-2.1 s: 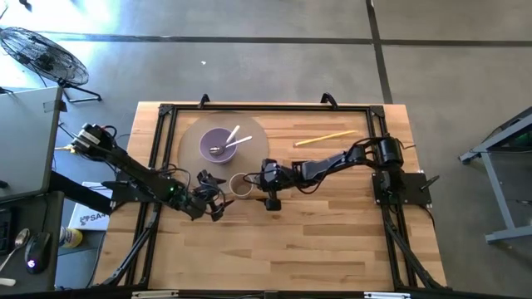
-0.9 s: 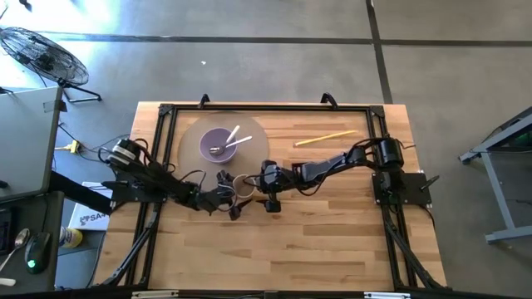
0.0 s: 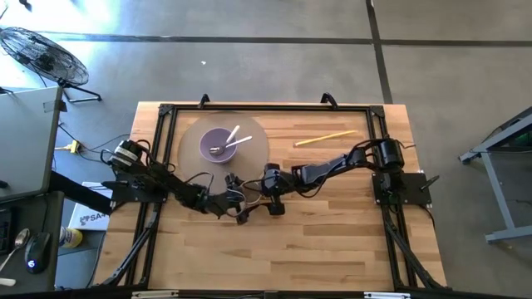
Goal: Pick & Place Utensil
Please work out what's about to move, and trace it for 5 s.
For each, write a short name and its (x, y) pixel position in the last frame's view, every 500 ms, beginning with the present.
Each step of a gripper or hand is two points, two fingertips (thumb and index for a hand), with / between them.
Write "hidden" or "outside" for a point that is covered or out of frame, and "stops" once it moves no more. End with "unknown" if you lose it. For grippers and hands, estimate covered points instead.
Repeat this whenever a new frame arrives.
beige cup: (251, 192) (254, 193) (256, 195) (256, 178) (253, 132) (249, 98) (240, 99) (239, 108) (243, 111) stops
hand on the left: outside outside outside outside outside outside (202, 293)/(185, 280) (201, 287)/(183, 273) (205, 287)/(188, 272) (211, 289)/(193, 274) (210, 291)/(193, 275)
robot's left gripper: (254, 184)/(260, 204) (257, 185)/(263, 206) (258, 186)/(262, 206) (263, 175)/(265, 195) (256, 130)/(260, 148) (250, 88)/(256, 103) (246, 91)/(246, 105) (245, 101)/(244, 115) (249, 103)/(246, 117) (251, 104)/(249, 119) (253, 107)/(251, 124)
robot's right gripper: (261, 204)/(259, 184) (266, 204)/(264, 184) (267, 202)/(265, 181) (275, 201)/(275, 180) (284, 201)/(287, 181) (279, 194)/(284, 173) (278, 188)/(284, 168) (276, 181)/(283, 163) (274, 174)/(282, 157) stops

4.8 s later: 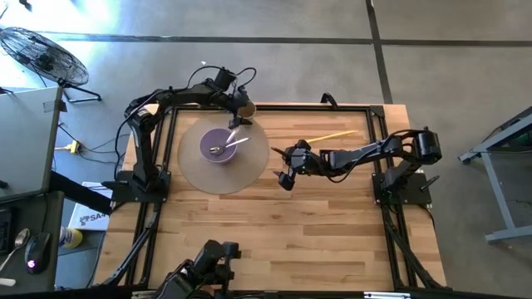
hand on the left: (213, 292)/(195, 276) (207, 291)/(189, 273) (202, 292)/(182, 269) (197, 293)/(175, 265) (192, 292)/(170, 265) (191, 294)/(169, 268) (193, 296)/(170, 271) (194, 297)/(170, 274) outside outside outside
robot's left gripper: (254, 107)/(252, 123) (249, 106)/(247, 122) (244, 108)/(243, 124) (238, 108)/(237, 124) (230, 107)/(231, 121) (234, 115)/(234, 117) (239, 120)/(239, 120) (237, 117)/(237, 117) (227, 119)/(227, 119) (222, 126)/(222, 126) (207, 124)/(207, 124)
robot's right gripper: (273, 172)/(282, 155) (273, 171)/(282, 154) (273, 172)/(282, 155) (274, 169)/(283, 153) (275, 170)/(284, 153) (275, 169)/(284, 153) (275, 170)/(283, 153) (277, 170)/(285, 153) (298, 147)/(303, 129) (307, 151)/(309, 136) (308, 150)/(309, 138)

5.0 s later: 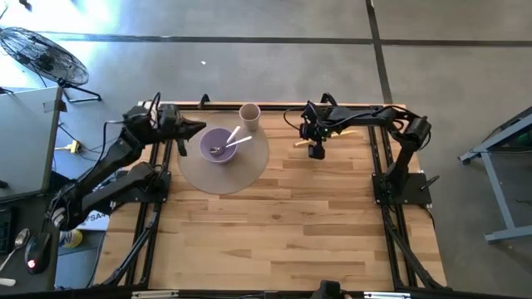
yellow straw: (325, 138) (327, 141) (325, 145) (313, 141) (270, 108) (246, 89) (245, 107) (249, 118) stops
robot's right gripper: (308, 150)/(309, 138) (312, 146)/(312, 143) (311, 143)/(311, 142) (299, 134)/(299, 134) (259, 91)/(259, 91) (247, 79)/(247, 79) (244, 98)/(247, 94) (268, 106)/(272, 100) (309, 132)/(309, 129) (324, 150)/(325, 147) (328, 167)/(328, 165)

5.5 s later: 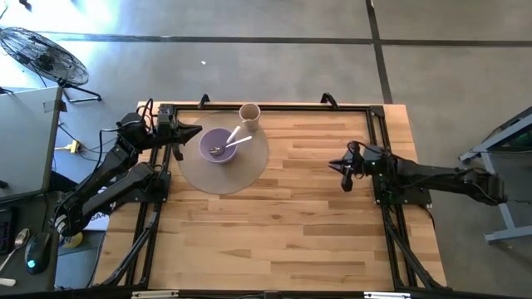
robot's left gripper: (202, 128)/(202, 128) (202, 128)/(202, 128) (202, 128)/(202, 128) (202, 128)/(202, 128) (202, 128)/(202, 128) (205, 142)/(205, 142) (204, 147)/(204, 147) (204, 153)/(204, 153) (209, 160)/(209, 160) (211, 173)/(211, 173) (211, 177)/(211, 177)

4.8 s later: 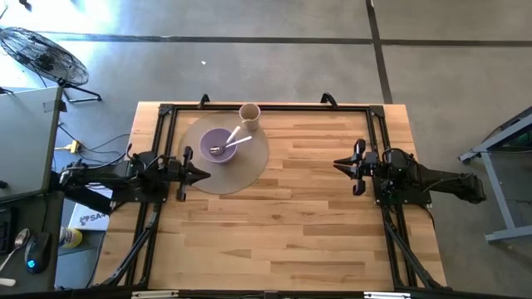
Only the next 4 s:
hand on the left: outside (44, 243)/(17, 232) (55, 242)/(36, 230) (57, 251)/(37, 233) (60, 256)/(43, 232) (57, 259)/(45, 232) (56, 263)/(45, 233) stops

